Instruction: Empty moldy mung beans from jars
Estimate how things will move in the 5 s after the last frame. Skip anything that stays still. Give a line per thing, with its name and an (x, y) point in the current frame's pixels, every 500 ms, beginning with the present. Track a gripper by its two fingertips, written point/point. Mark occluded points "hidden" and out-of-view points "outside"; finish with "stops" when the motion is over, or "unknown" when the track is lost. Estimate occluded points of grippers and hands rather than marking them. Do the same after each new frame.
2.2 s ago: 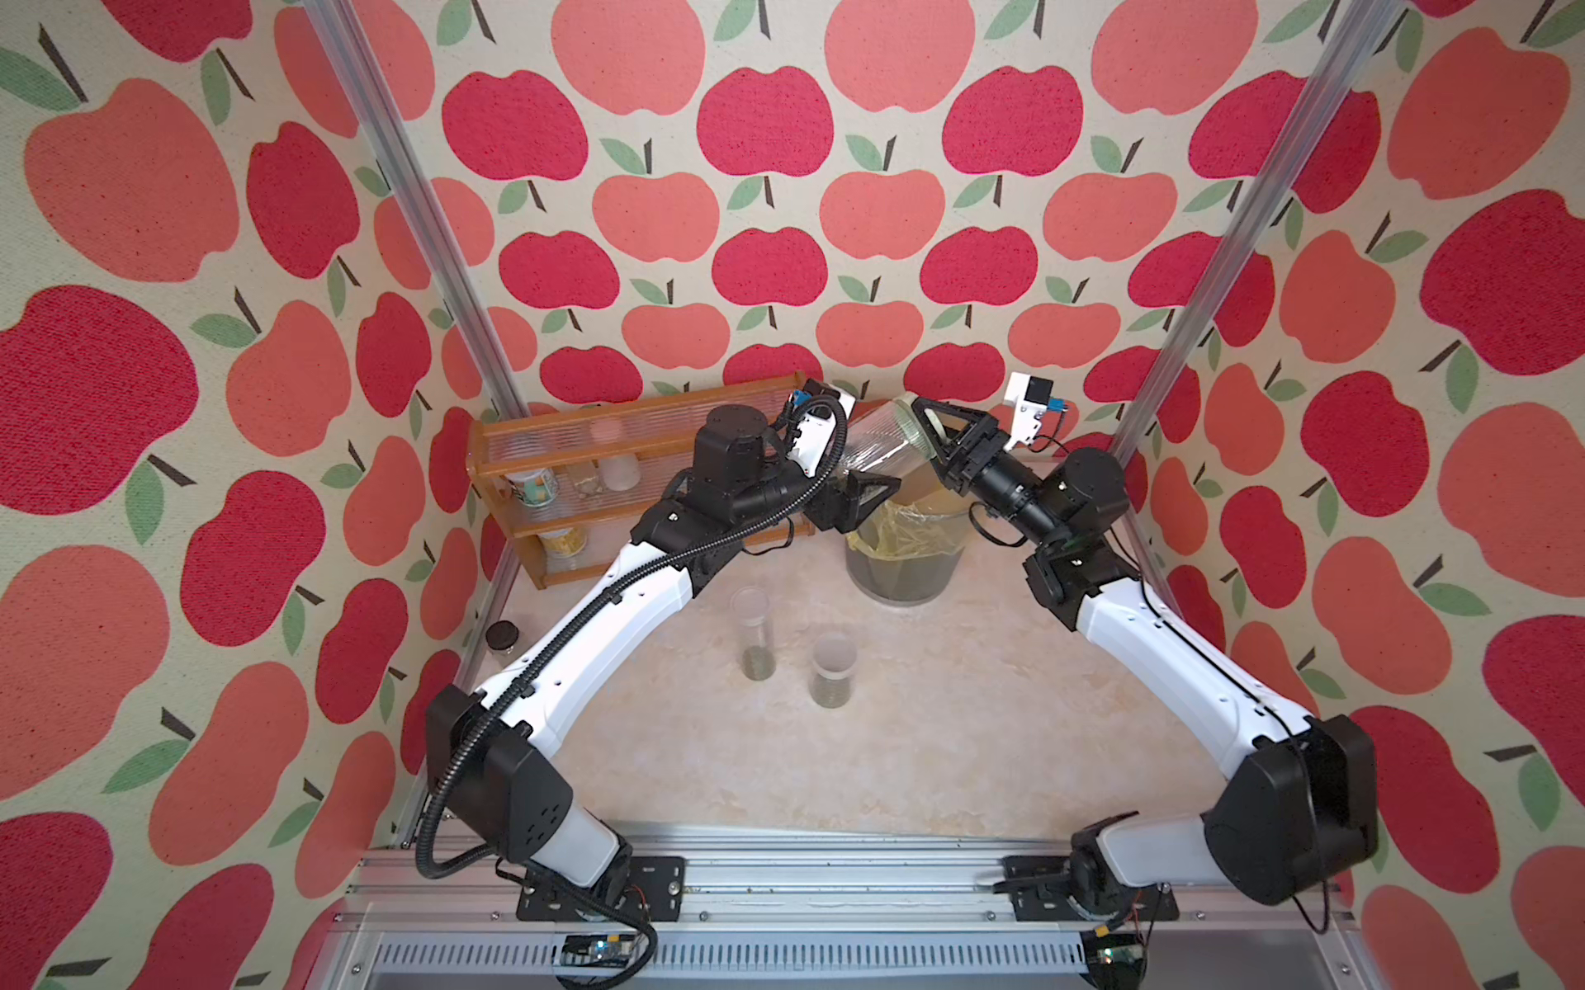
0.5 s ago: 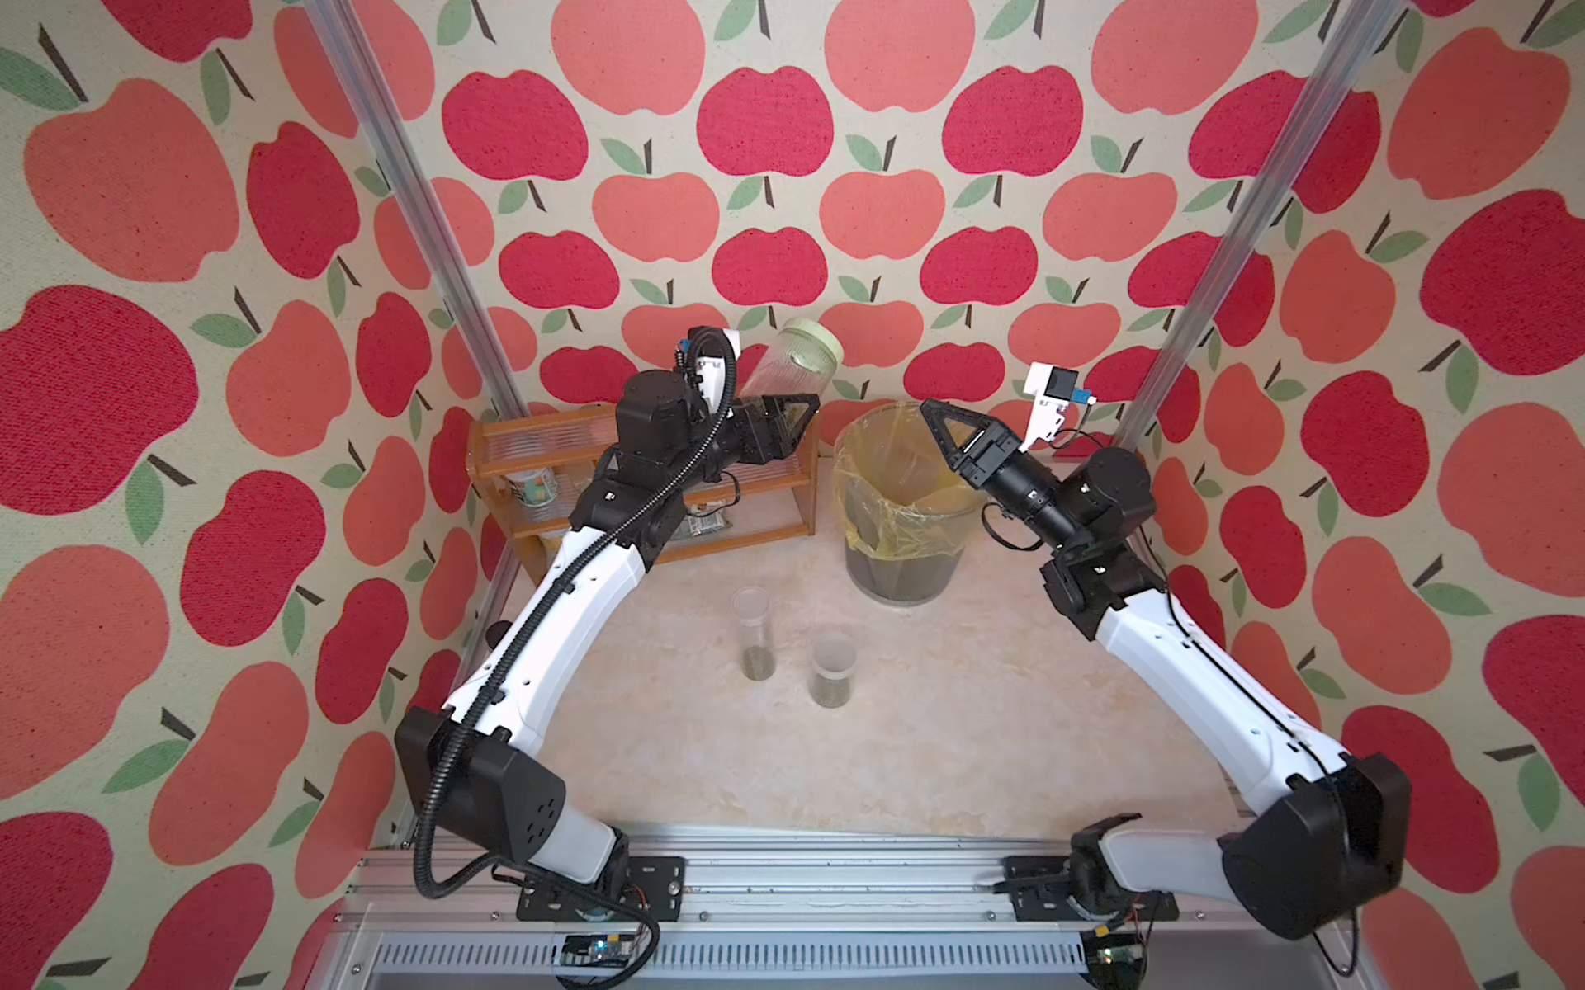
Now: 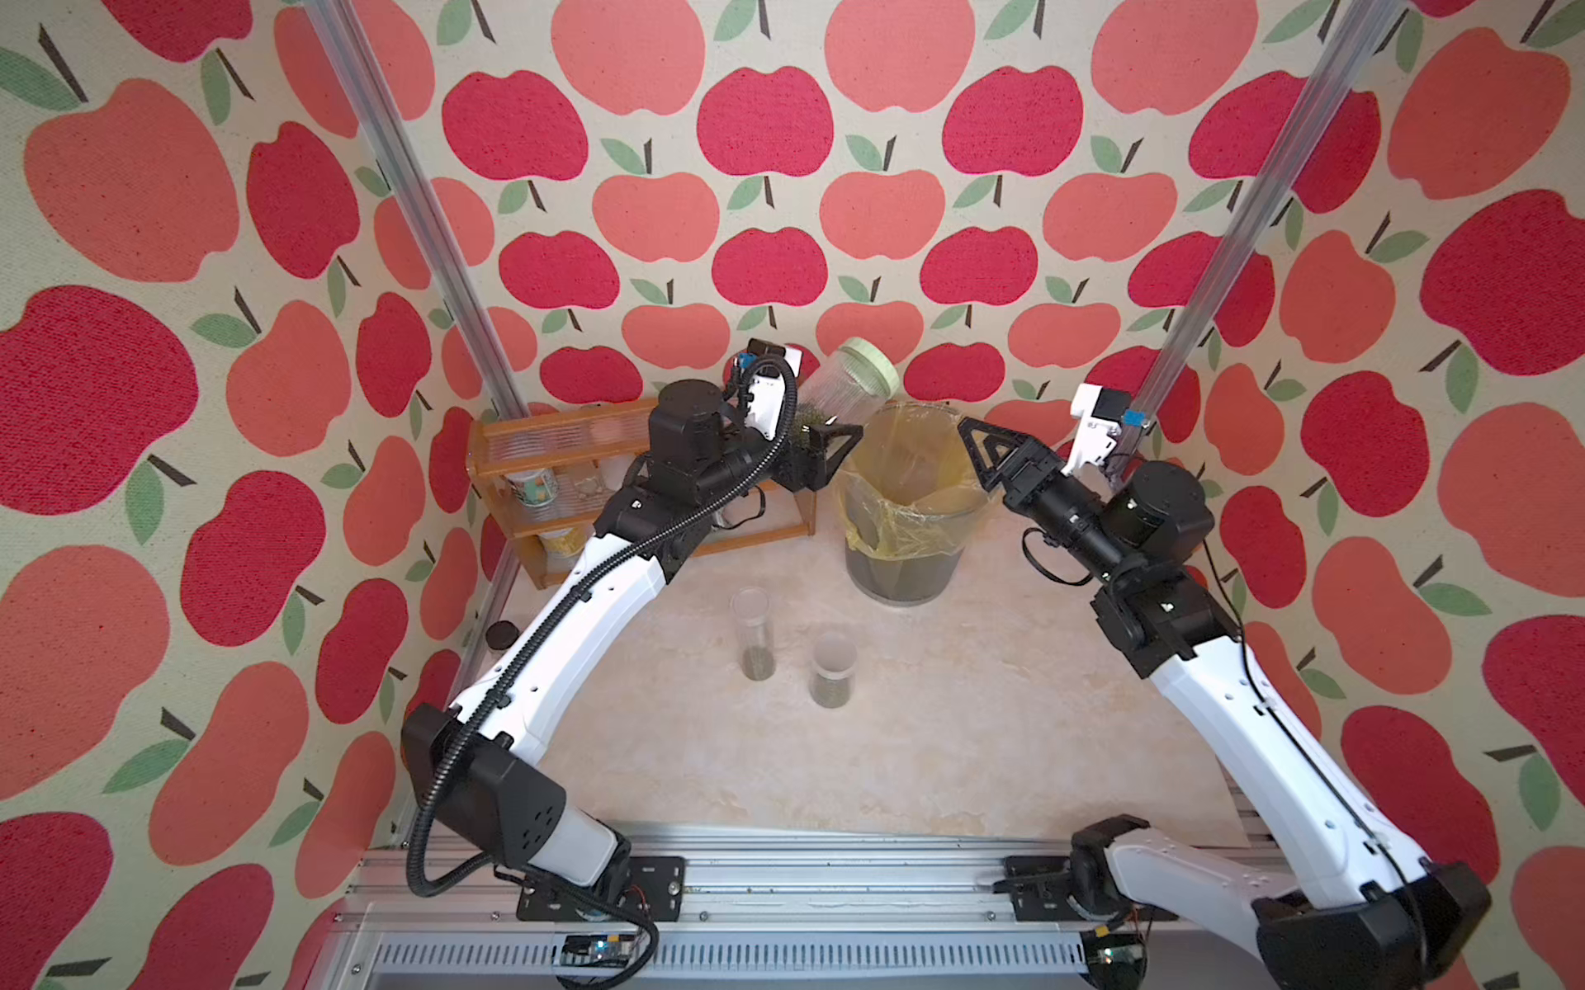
clear jar: (842, 389) (867, 408) (881, 425) (898, 434) (905, 442) (905, 443) (905, 444) (906, 445) (903, 444) (896, 441) (887, 438)
pale green lid: (869, 366) (892, 389) (904, 405) (922, 414) (934, 422) (936, 422) (938, 421) (940, 423) (938, 422) stops
robot's left gripper: (812, 408)/(857, 429) (828, 415)/(876, 451) (837, 425)/(883, 470) (850, 426)/(894, 476) (863, 427)/(905, 481) (869, 427)/(910, 481) (871, 427)/(912, 481) (872, 431)/(913, 485) (865, 435)/(910, 485) (860, 445)/(901, 474) (865, 450)/(900, 468)
robot's right gripper: (962, 423)/(986, 439) (965, 438)/(993, 459) (974, 430)/(999, 456) (969, 413)/(988, 438) (946, 405)/(958, 436) (945, 397)/(954, 430) (934, 399)/(943, 432) (933, 399)/(934, 428) (932, 400)/(932, 427) (924, 395)/(921, 416) (926, 394)/(922, 413)

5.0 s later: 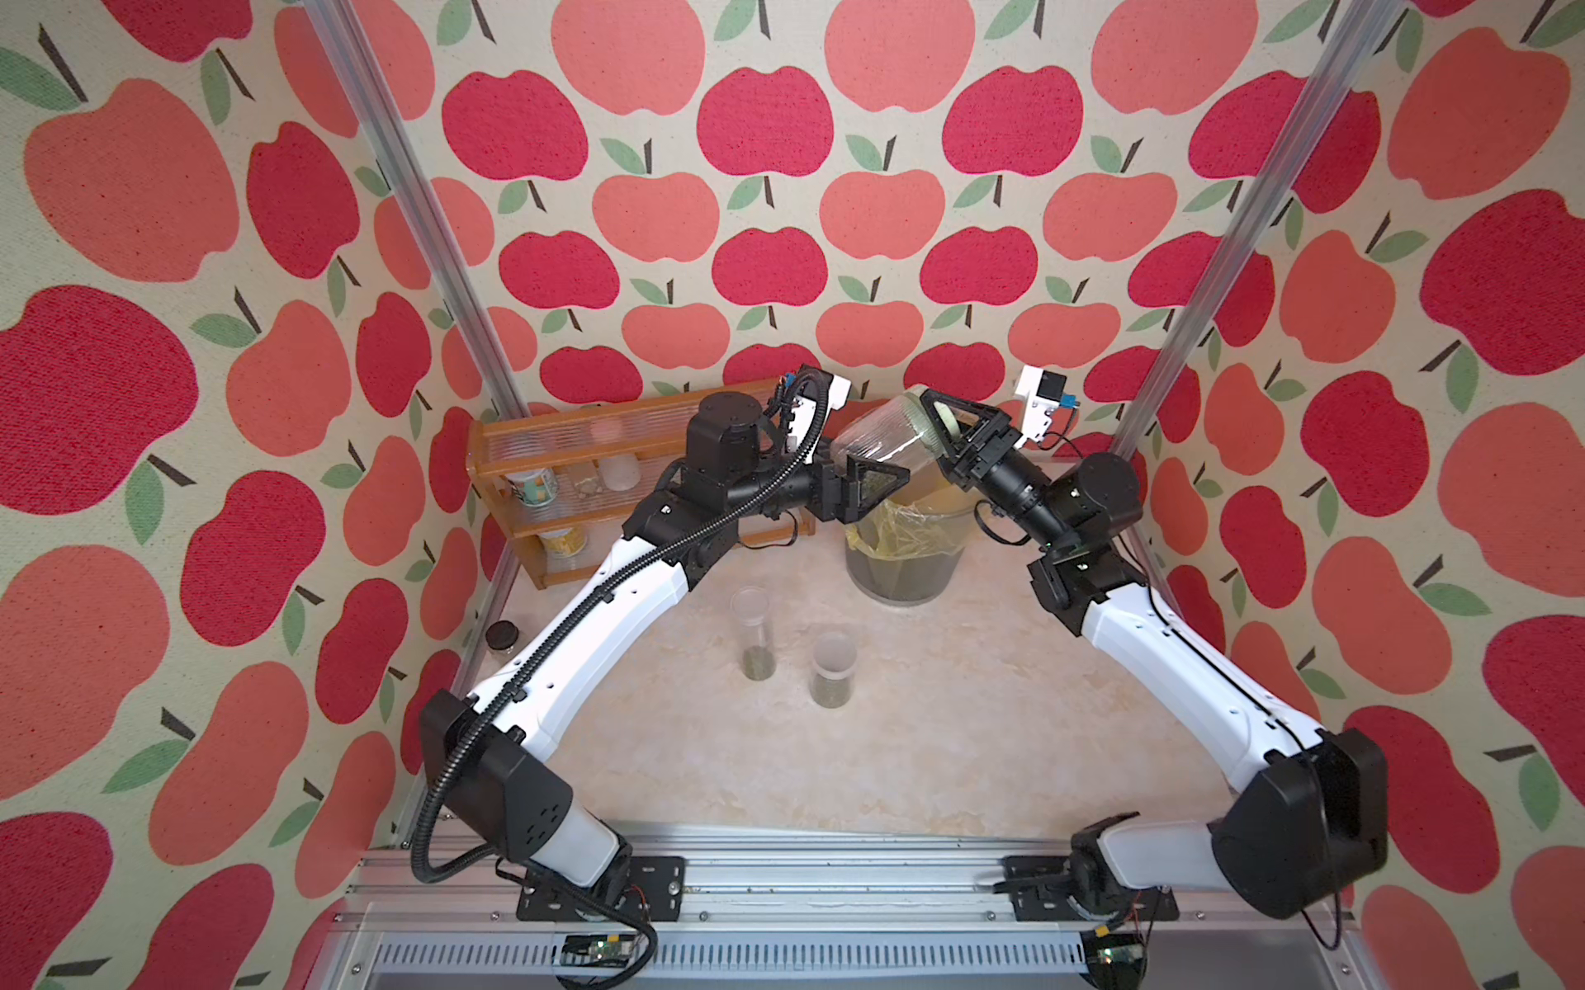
clear jar: (887, 438) (885, 434) (886, 428) (888, 421) (872, 409) (885, 426) (908, 447) (907, 446) (903, 445) (897, 445) (887, 443)
pale green lid: (929, 416) (931, 412) (934, 408) (937, 403) (910, 390) (918, 405) (947, 424) (945, 422) (940, 421) (934, 421) (925, 420)
robot's left gripper: (865, 450)/(901, 469) (869, 447)/(901, 465) (872, 445)/(899, 460) (876, 440)/(900, 452) (829, 408)/(869, 425) (857, 438)/(900, 480) (884, 441)/(924, 498) (878, 431)/(919, 488) (869, 431)/(912, 484) (862, 431)/(904, 484) (850, 433)/(894, 481)
robot's right gripper: (926, 395)/(922, 414) (928, 392)/(925, 408) (932, 391)/(929, 403) (936, 385)/(932, 393) (976, 379)/(980, 398) (946, 386)/(953, 412) (933, 403)/(945, 431) (938, 400)/(942, 430) (941, 400)/(944, 425) (931, 403)/(932, 425) (926, 402)/(925, 422)

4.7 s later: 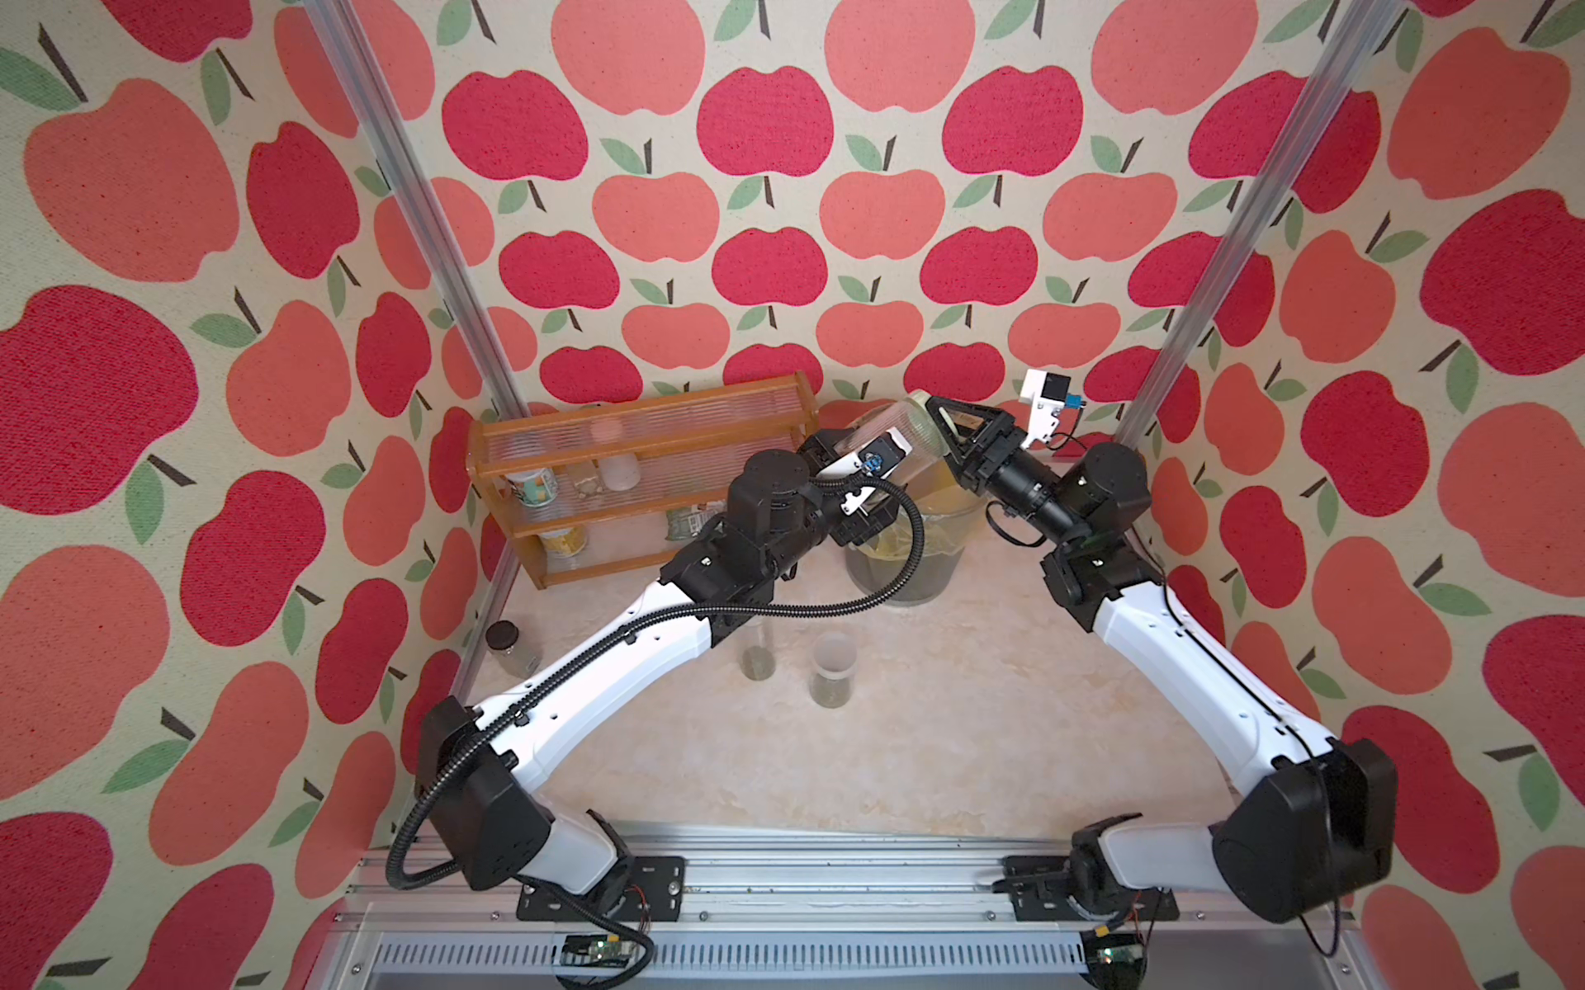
clear jar: (894, 445) (882, 441) (871, 437) (826, 404) (831, 403) (845, 413) (854, 426) (861, 438) (867, 450) (876, 432) (882, 440)
pale green lid: (931, 421) (919, 419) (912, 418) (935, 400) (1017, 467) (1047, 540) (1033, 601) stops
robot's left gripper: (857, 429)/(900, 481) (845, 440)/(888, 479) (843, 443)/(882, 472) (786, 414)/(828, 428) (793, 414)/(836, 432) (818, 425)/(861, 454) (819, 440)/(863, 467) (825, 455)/(870, 482) (826, 461)/(871, 485) (840, 438)/(886, 457) (840, 448)/(887, 462)
robot's right gripper: (929, 401)/(930, 423) (921, 403)/(919, 420) (922, 399)/(915, 411) (955, 380)/(944, 392) (1018, 458)/(1027, 474) (1040, 541)/(1072, 567) (1021, 573)/(1061, 598) (1012, 582)/(1055, 603) stops

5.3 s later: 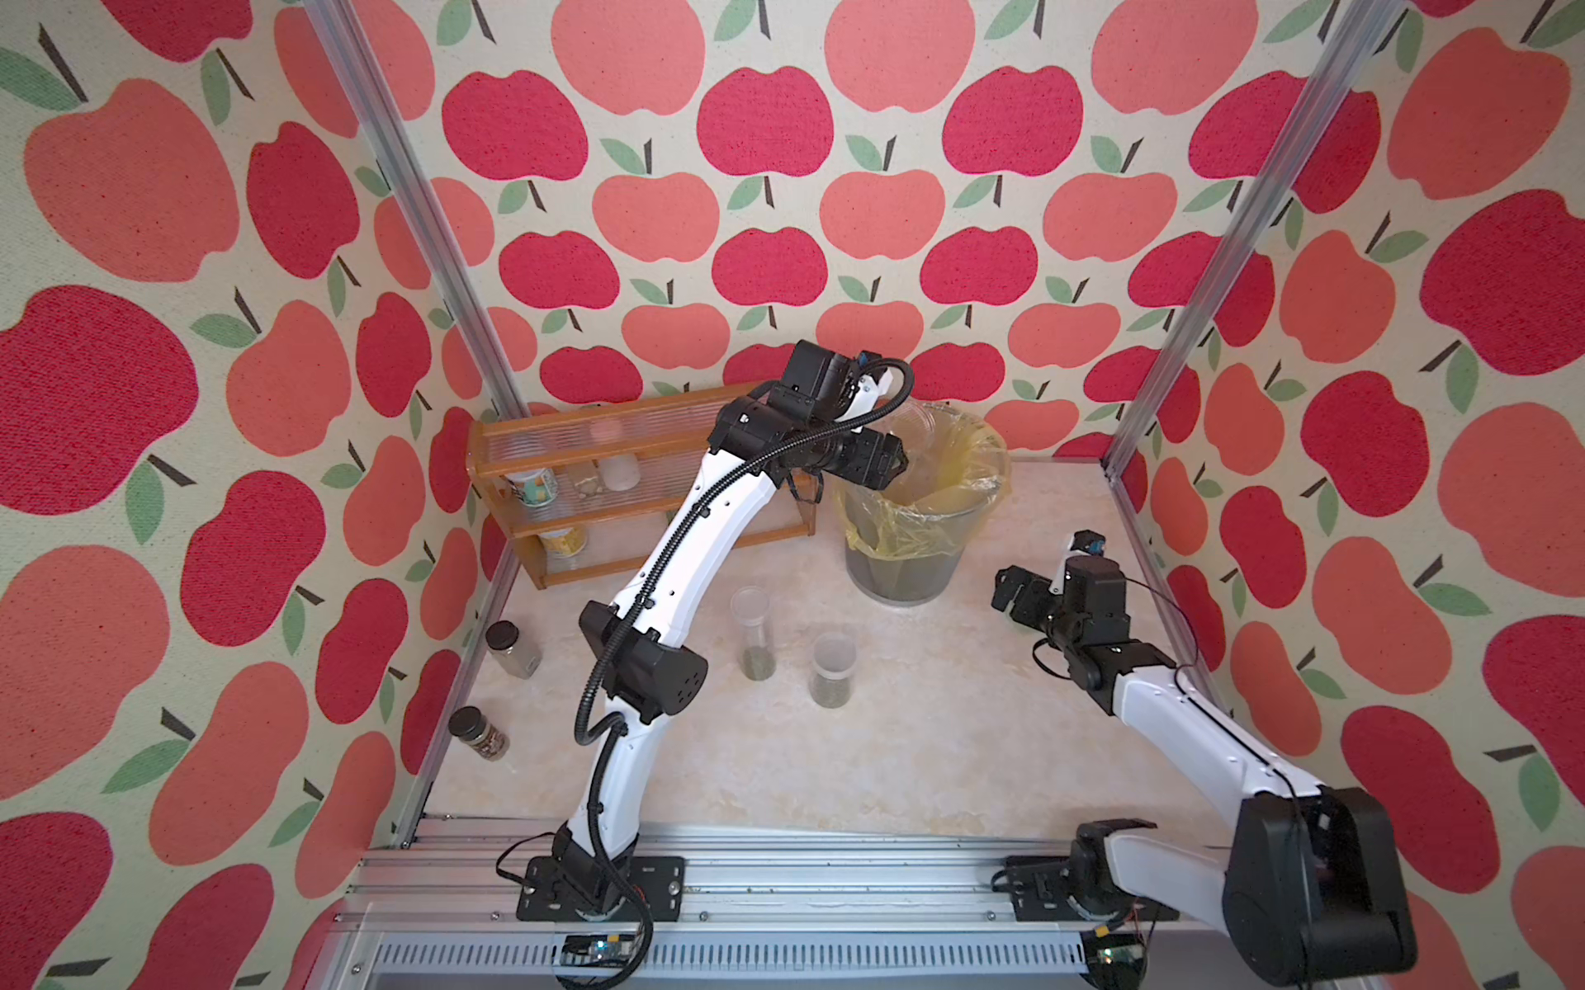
clear jar: (887, 443) (899, 445) (895, 446) (877, 442) (873, 433) (882, 421) (898, 410) (898, 431) stops
robot's left gripper: (855, 445)/(903, 463) (863, 443)/(908, 470) (863, 450)/(906, 480) (839, 446)/(883, 476) (842, 425)/(887, 457) (846, 425)/(890, 457) (867, 414)/(911, 450) (875, 417)/(916, 457) (883, 431)/(920, 473) (883, 429)/(920, 471) (883, 414)/(929, 463)
robot's right gripper: (999, 574)/(1053, 596) (1008, 503)/(1058, 522) (986, 478)/(1022, 500) (957, 474)/(995, 498) (960, 420)/(990, 449) (999, 478)/(1032, 510) (946, 416)/(959, 447) (924, 398)/(930, 424) (911, 390)/(916, 416) (912, 388)/(916, 415) (921, 382)/(922, 411)

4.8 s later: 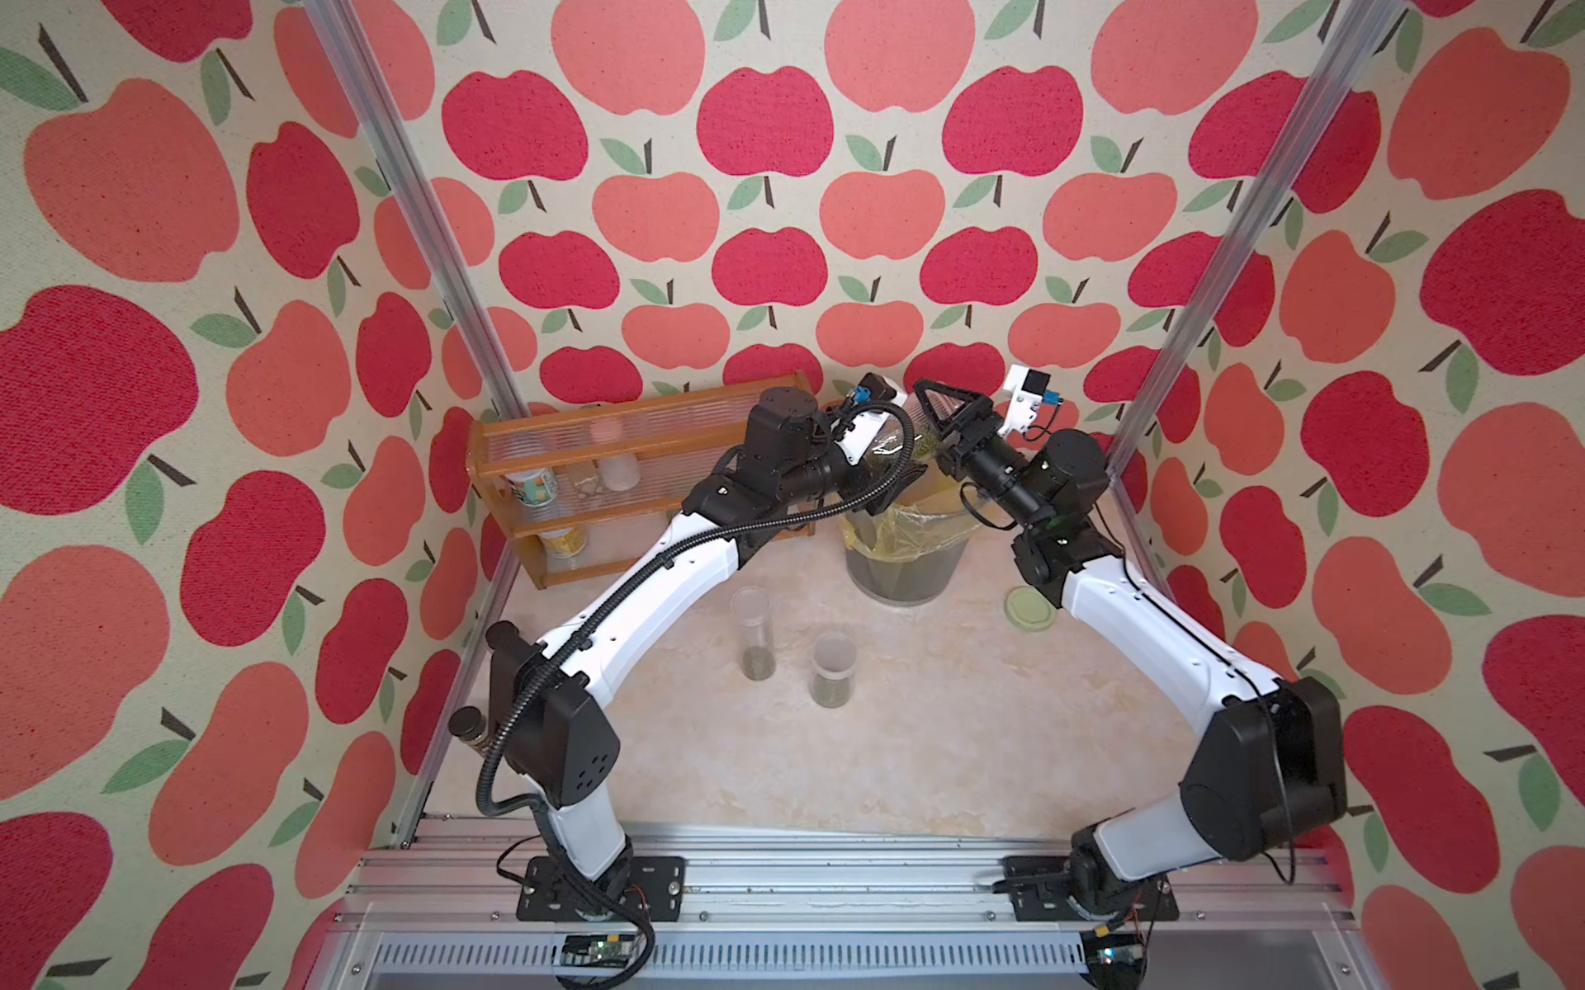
robot's left gripper: (884, 424)/(922, 466) (879, 414)/(926, 467) (874, 411)/(921, 466) (873, 403)/(920, 458) (879, 405)/(925, 459) (884, 402)/(929, 455) (898, 405)/(934, 449) (887, 405)/(924, 445) (868, 377)/(909, 403) (871, 442)/(912, 462) (886, 438)/(927, 471)
robot's right gripper: (916, 383)/(918, 411) (921, 388)/(920, 419) (926, 385)/(917, 416) (919, 387)/(909, 418) (919, 385)/(907, 415) (922, 382)/(910, 412) (933, 374)/(918, 404) (921, 387)/(906, 423) (965, 422)/(964, 455) (1002, 440)/(1020, 470) (981, 471)/(1011, 504)

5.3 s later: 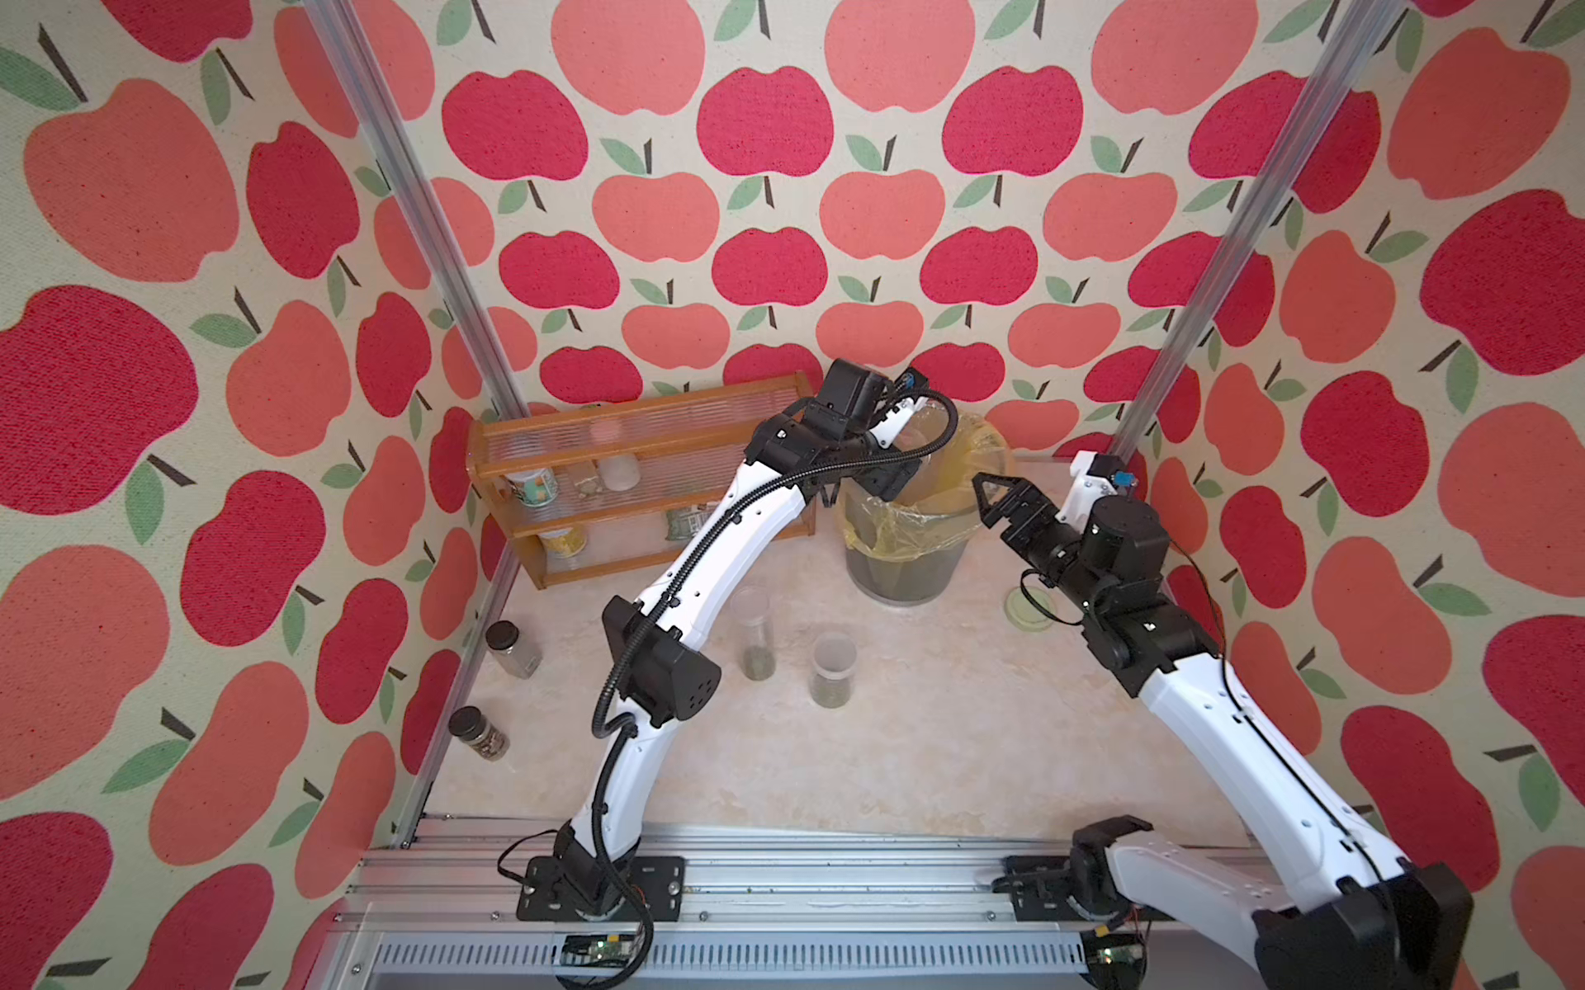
bin with yellow liner: (911, 502) (911, 502) (911, 502) (907, 501) (888, 511) (874, 527) (882, 540) stops
robot's right gripper: (977, 477)/(1011, 509) (968, 480)/(1002, 510) (963, 472)/(991, 496) (952, 485)/(980, 507) (963, 484)/(970, 490) (955, 497)/(959, 500) (963, 507)/(967, 511) (945, 494)/(987, 528) (966, 493)/(1015, 523) stops

